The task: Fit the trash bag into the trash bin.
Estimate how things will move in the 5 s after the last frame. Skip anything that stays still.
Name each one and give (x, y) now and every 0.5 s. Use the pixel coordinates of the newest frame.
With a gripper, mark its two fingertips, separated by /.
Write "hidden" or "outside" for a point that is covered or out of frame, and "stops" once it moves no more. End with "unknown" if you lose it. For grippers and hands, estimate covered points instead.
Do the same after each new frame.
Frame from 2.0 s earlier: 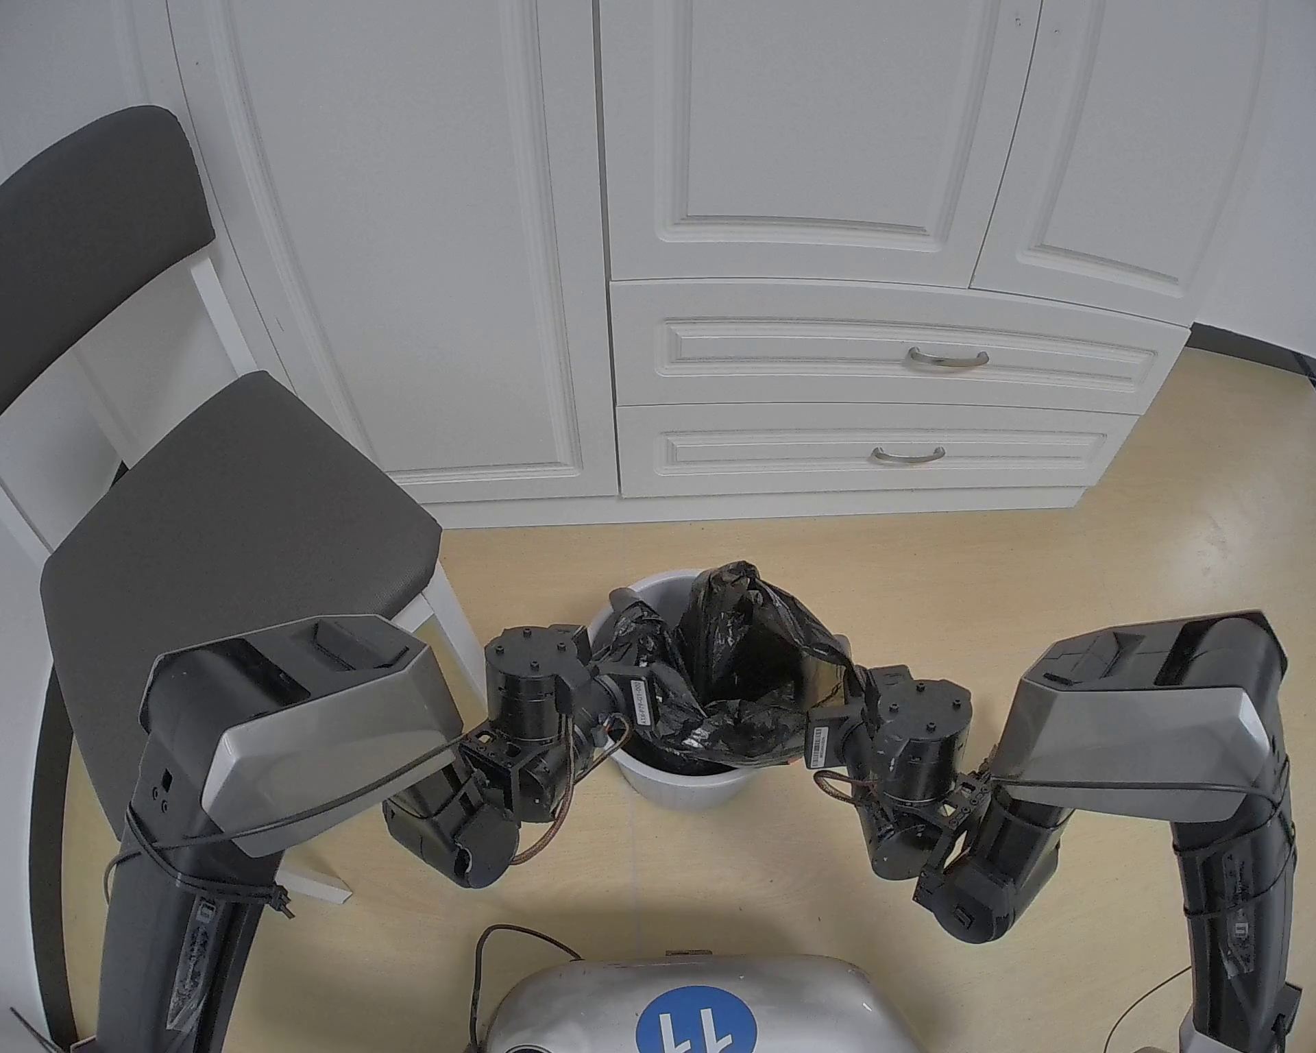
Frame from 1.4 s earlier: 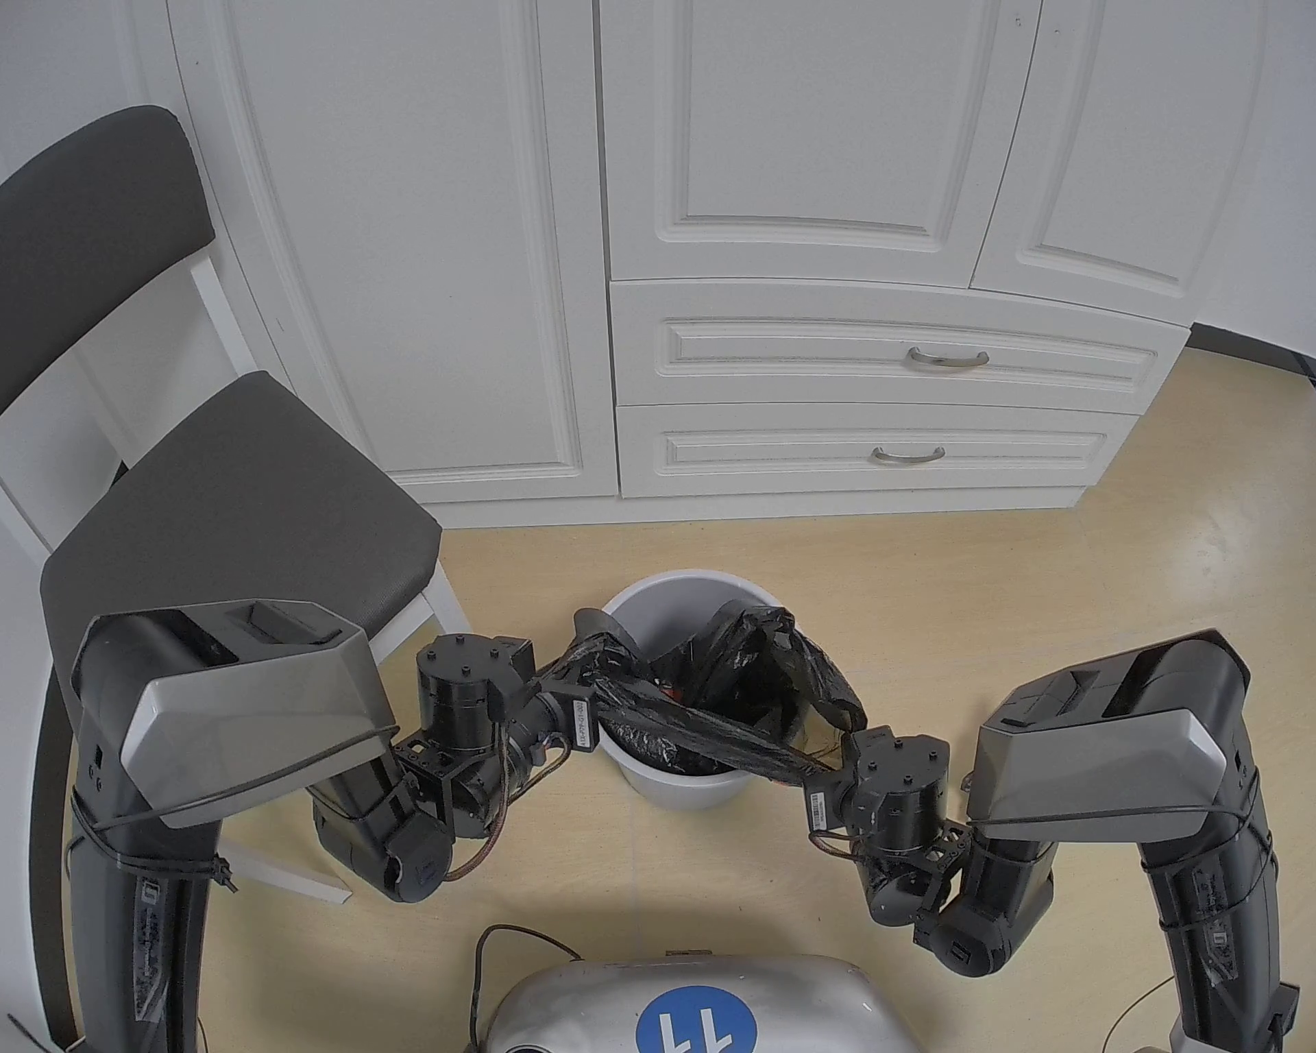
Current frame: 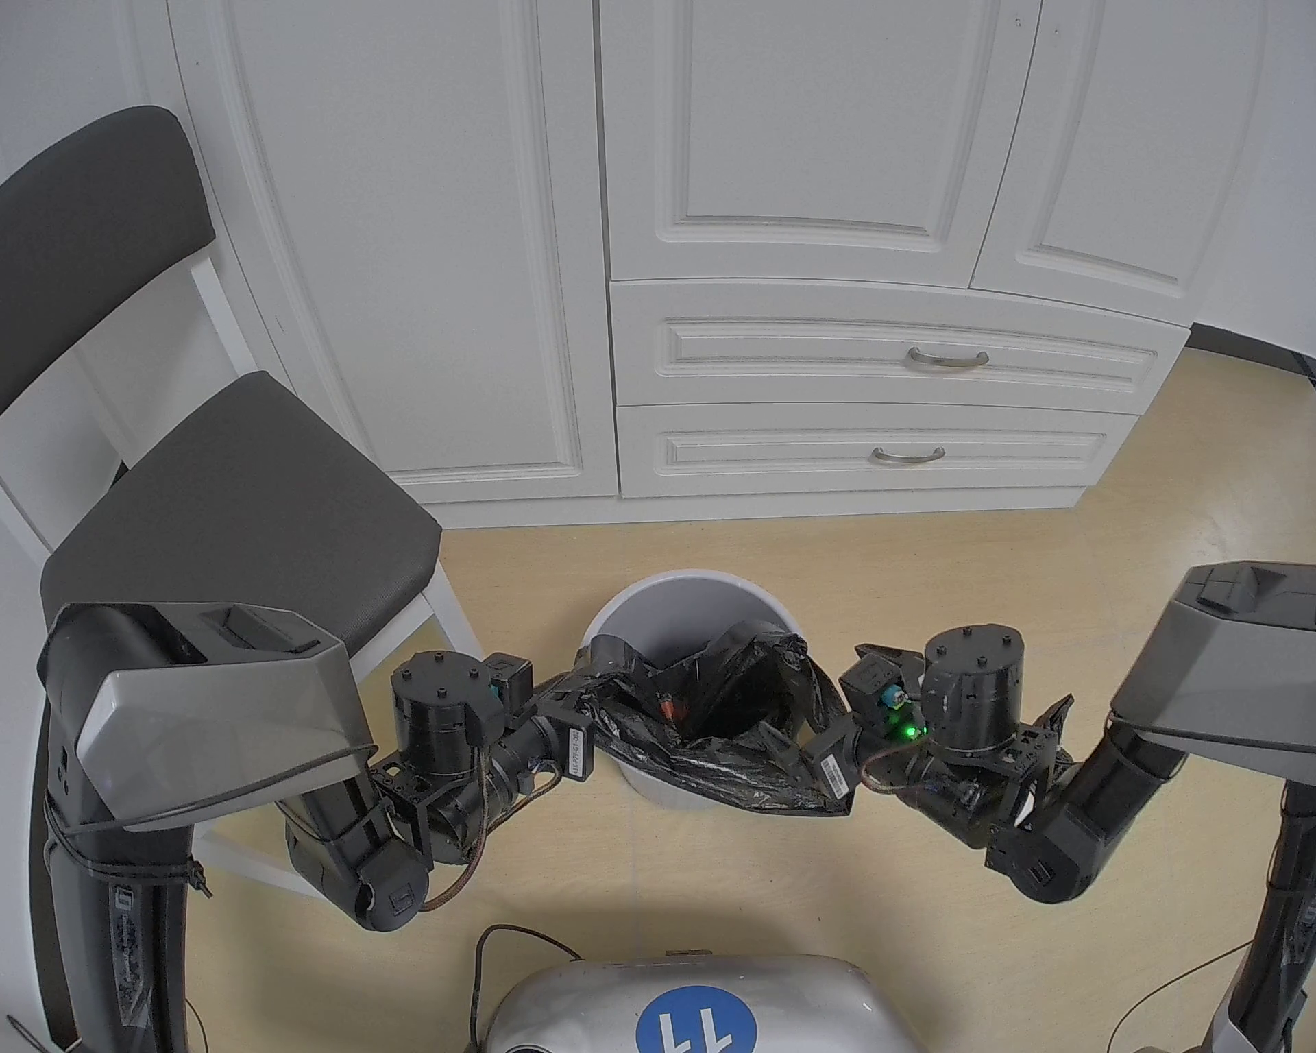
black trash bag: (716, 720) (713, 728) (710, 737) (706, 743) (700, 748) (697, 749) (695, 749) (692, 744) (689, 738) stops
robot's left gripper: (570, 685)/(576, 686) (567, 685)/(573, 687) (540, 667)/(546, 668) (534, 646)/(540, 647) (538, 643)/(543, 645) (546, 645)/(551, 646) (543, 642)/(548, 643) (530, 636)/(535, 637) (524, 630)/(529, 631) stops
robot's right gripper: (768, 726)/(859, 653) (826, 657)/(853, 640) (880, 738)/(885, 734) (843, 854)/(847, 849) (816, 877)/(903, 795) (795, 765)/(901, 683) (694, 706)/(793, 624) (637, 704)/(722, 624) (632, 718)/(713, 642) (662, 721)/(738, 650) (706, 667)/(710, 663)

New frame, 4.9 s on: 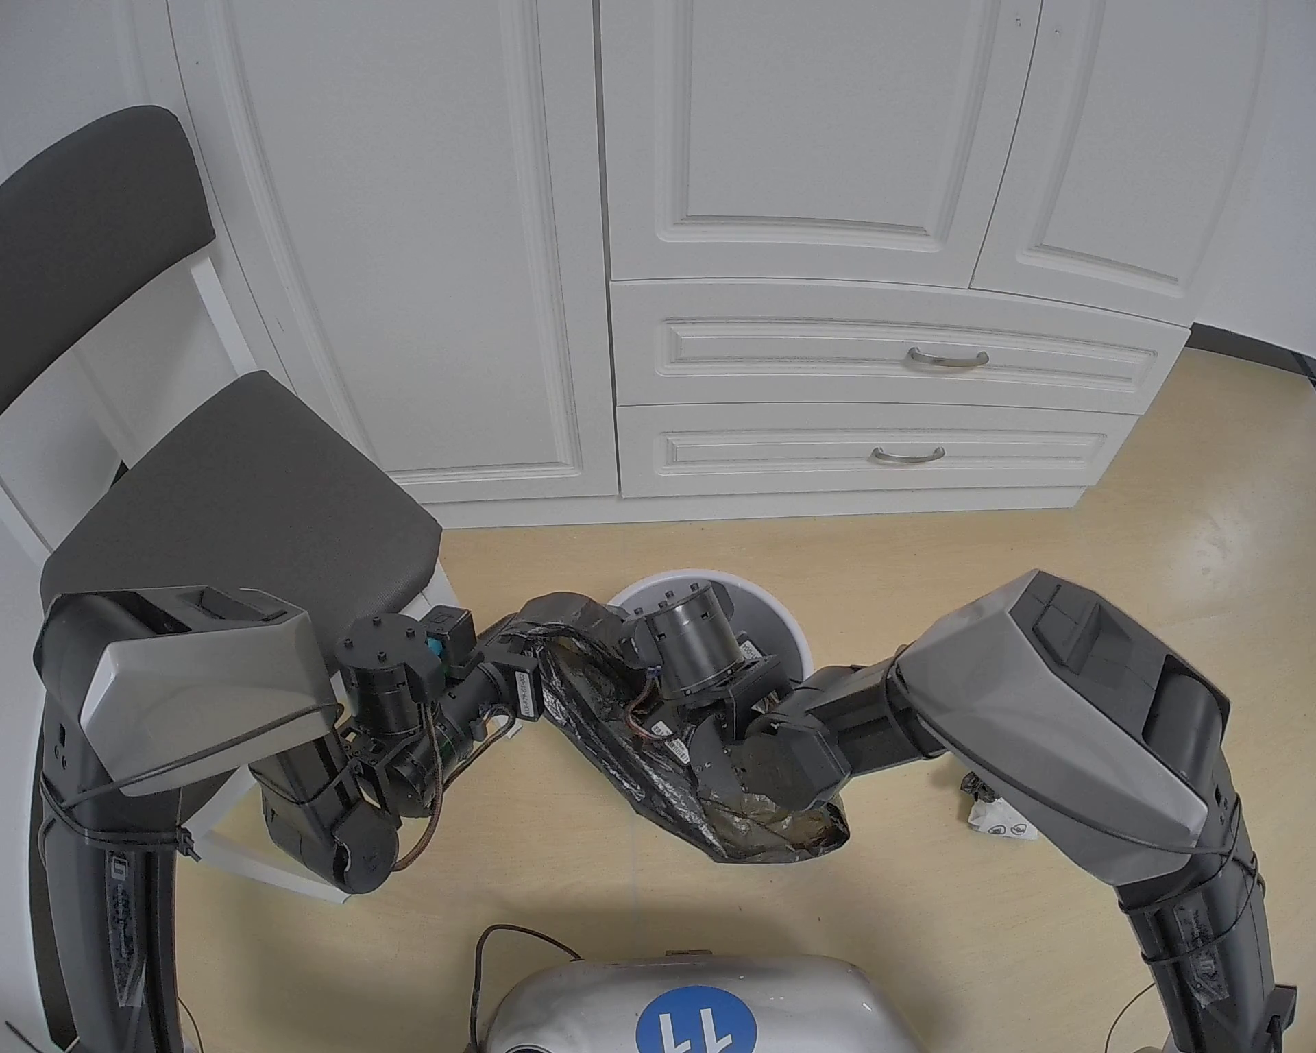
robot's right gripper: (699, 678)/(707, 671) (720, 624)/(724, 621) (674, 696)/(750, 626) (632, 675)/(712, 611) (638, 684)/(715, 623) (689, 611)/(693, 608) (715, 564)/(719, 561) (707, 665)/(775, 592) (736, 705)/(802, 615) (720, 726)/(784, 637) (712, 744)/(773, 655)

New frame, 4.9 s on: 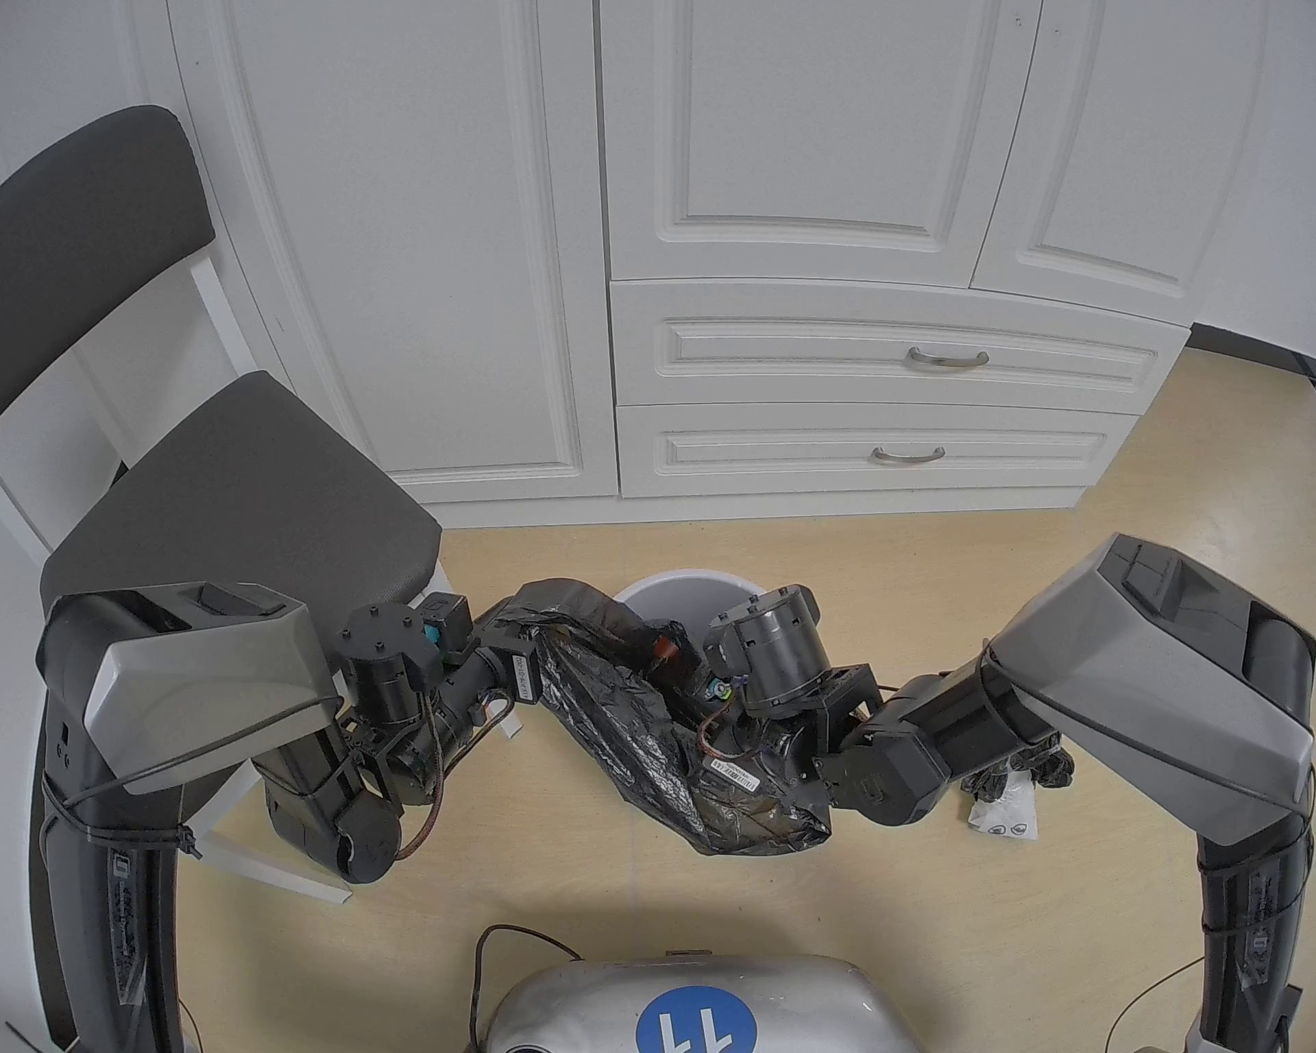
black trash bag: (670, 716) (674, 708) (658, 675) (662, 673) (670, 673) (679, 674) (689, 674) (688, 675) stops
robot's left gripper: (514, 609)/(519, 610) (514, 609)/(519, 610) (515, 610)/(520, 611) (516, 615)/(521, 616) (514, 620)/(519, 621) (514, 622)/(519, 623) (522, 635)/(527, 636) (526, 642)/(532, 643) (524, 639)/(529, 640) (512, 622)/(517, 622) (506, 612)/(511, 612)
robot's right gripper: (706, 744)/(767, 654) (718, 713)/(776, 627) (690, 658)/(750, 581) (734, 610)/(738, 605) (757, 603)/(765, 595) (733, 649)/(803, 563) (786, 635)/(831, 537) (759, 656)/(797, 556) (765, 624)/(775, 599) (817, 572)/(820, 568) (849, 603)/(878, 582)

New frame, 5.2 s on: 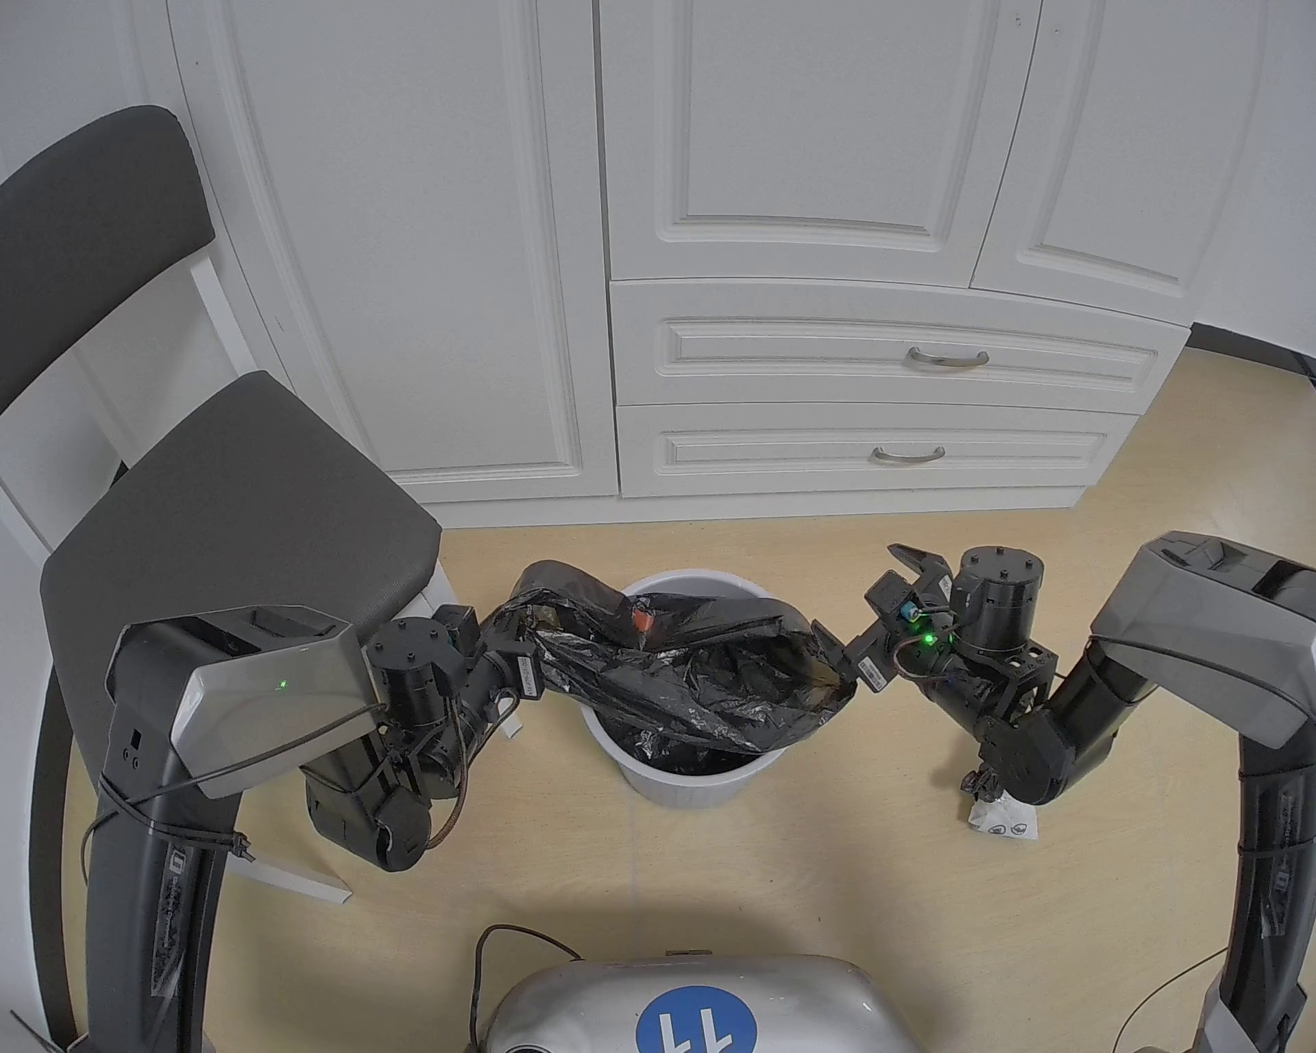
black trash bag: (683, 666) (683, 666) (685, 666) (685, 666) (685, 666) (685, 665) (685, 666) (683, 666) (689, 654) (695, 640) (703, 640)
robot's left gripper: (508, 615)/(514, 616) (515, 622)/(520, 622) (517, 624)/(522, 624) (517, 624)/(522, 625) (516, 619)/(521, 620) (517, 617)/(521, 617) (517, 617)/(522, 618) (518, 619)/(523, 619) (519, 607)/(524, 607) (529, 580)/(534, 579) (553, 563)/(558, 563)
robot's right gripper: (818, 623)/(890, 552) (791, 654)/(843, 557) (738, 666)/(774, 569) (711, 639)/(733, 577) (731, 593)/(733, 588) (740, 577)/(744, 567) (716, 643)/(752, 552) (724, 600)/(734, 577) (744, 546)/(746, 541) (774, 529)/(776, 525) (780, 535)/(801, 514)

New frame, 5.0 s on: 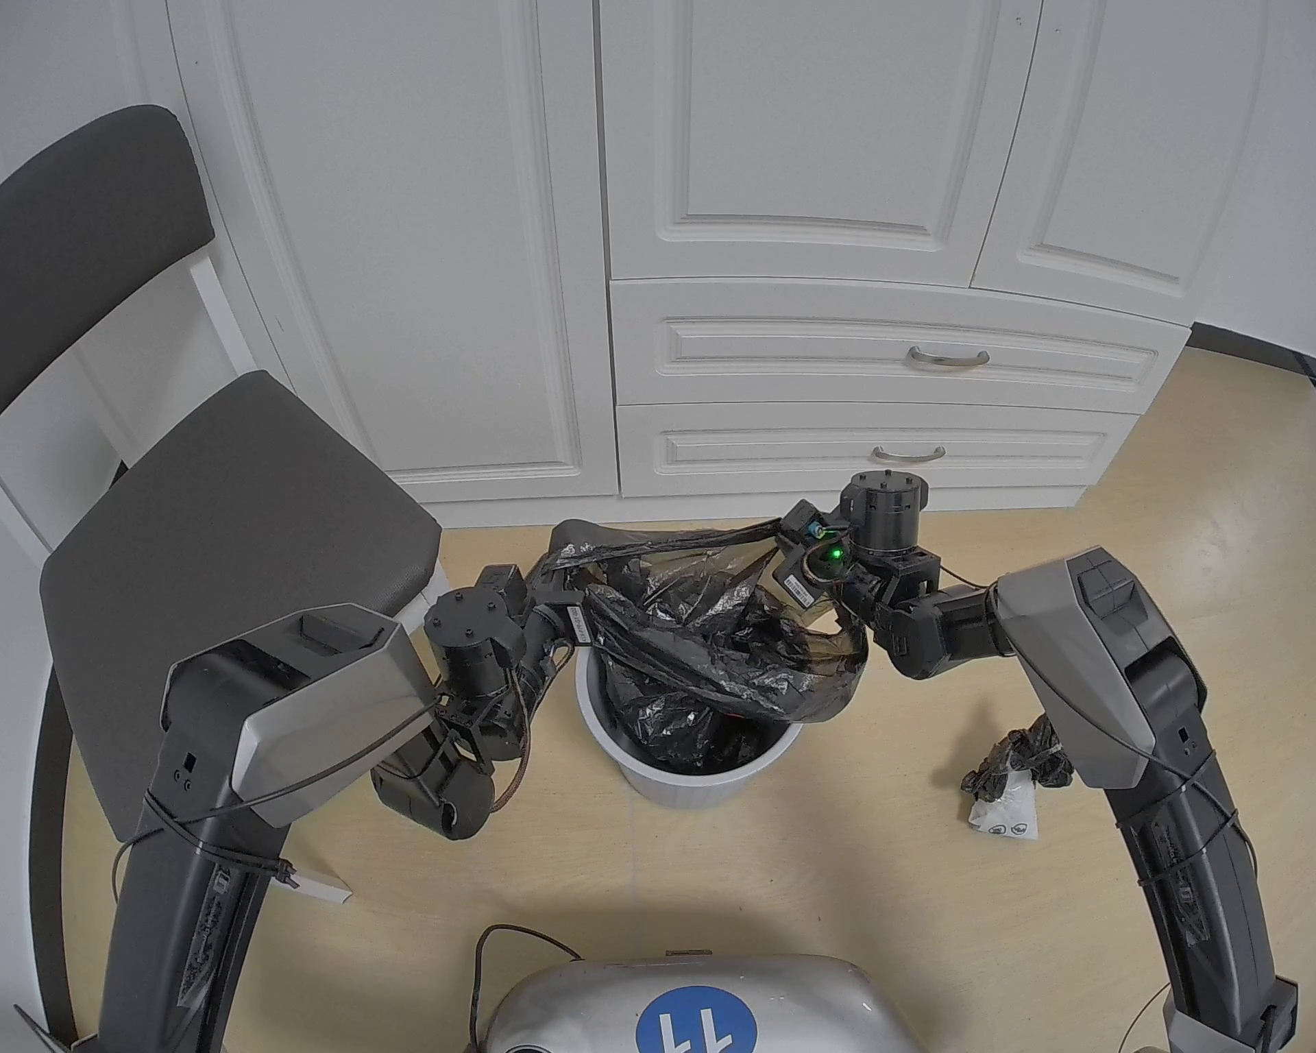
black trash bag: (703, 640) (703, 642) (699, 645) (695, 648) (693, 648) (694, 647) (697, 647) (698, 676) (691, 720) stops
robot's left gripper: (553, 563)/(558, 563) (551, 573)/(556, 573) (513, 600)/(585, 606) (472, 602)/(572, 624) (460, 606)/(566, 633) (450, 598)/(558, 624) (451, 598)/(560, 624) (454, 602)/(563, 631) (462, 608)/(571, 640) stops
robot's right gripper: (780, 535)/(801, 514) (784, 571)/(853, 512) (771, 611)/(865, 554) (701, 737)/(794, 663) (700, 788)/(769, 698) (697, 738)/(768, 658) (731, 689)/(735, 685) (693, 765)/(696, 761) (650, 833)/(654, 828) (648, 831)/(652, 827) (652, 812)/(656, 810)

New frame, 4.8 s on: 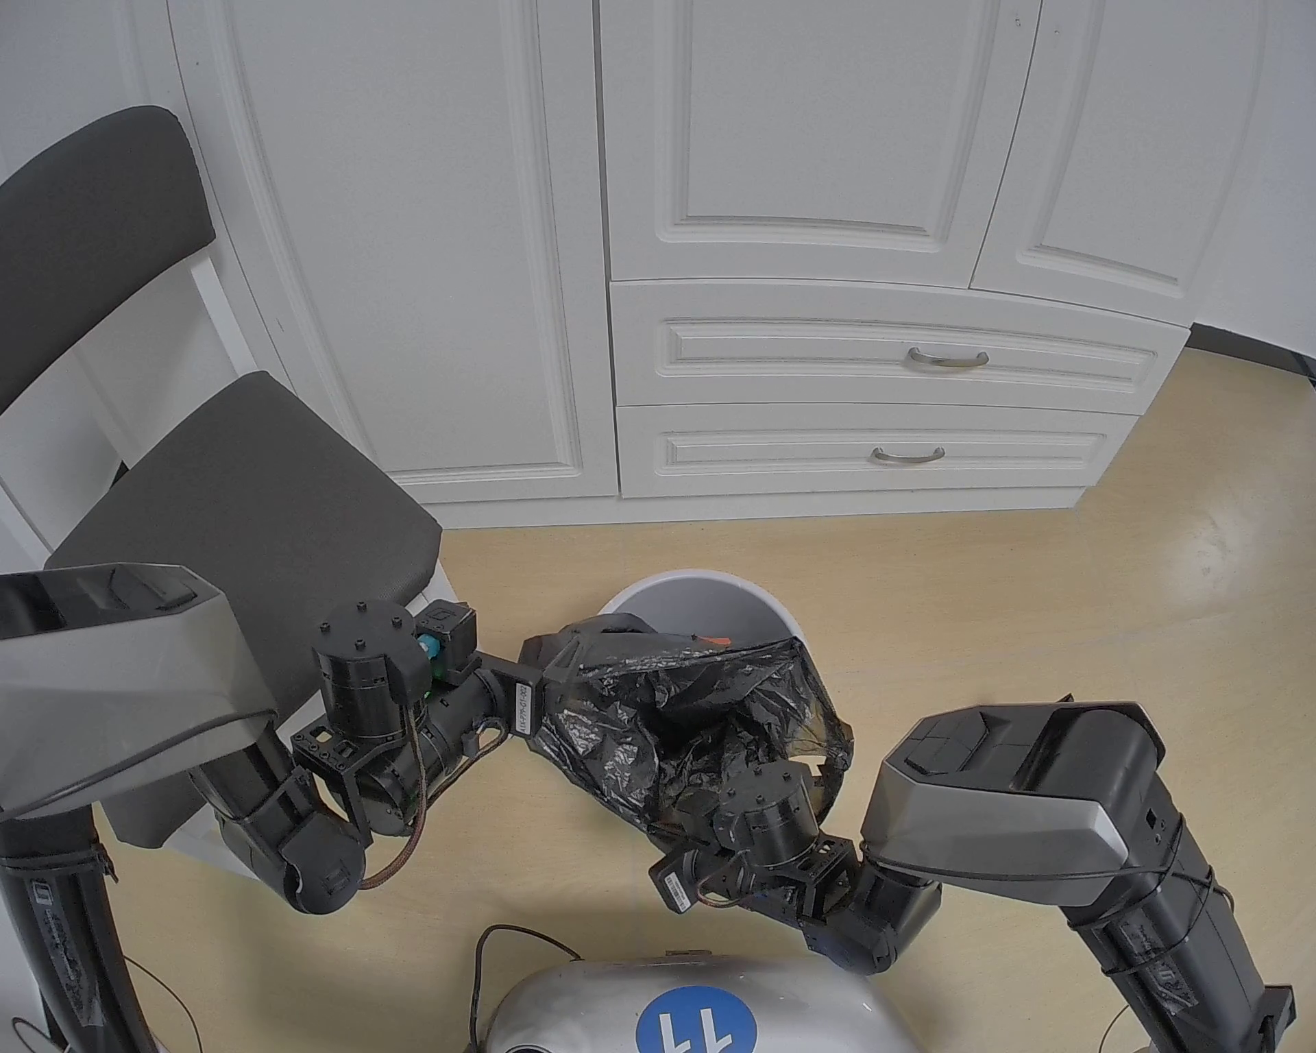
black trash bag: (693, 726) (695, 712) (695, 716) (691, 718) (691, 718) (703, 712) (711, 677) (710, 677) (709, 677) (718, 683) (727, 689)
robot's left gripper: (467, 615)/(575, 648) (470, 618)/(578, 650) (475, 622)/(583, 656) (524, 645)/(632, 685) (582, 686)/(611, 699) (599, 633)/(604, 635) (590, 583)/(595, 584) (589, 577)/(594, 578) (571, 594)/(576, 595) (565, 634)/(570, 635) (600, 642)/(605, 644)
robot's right gripper: (651, 832)/(655, 829) (650, 820)/(676, 800) (642, 834)/(726, 756) (688, 736)/(773, 672) (749, 690)/(754, 687) (770, 667)/(774, 664) (786, 615)/(791, 613) (793, 608)/(798, 606) (793, 597)/(798, 596) (785, 589)/(790, 588) (792, 579)/(797, 578)

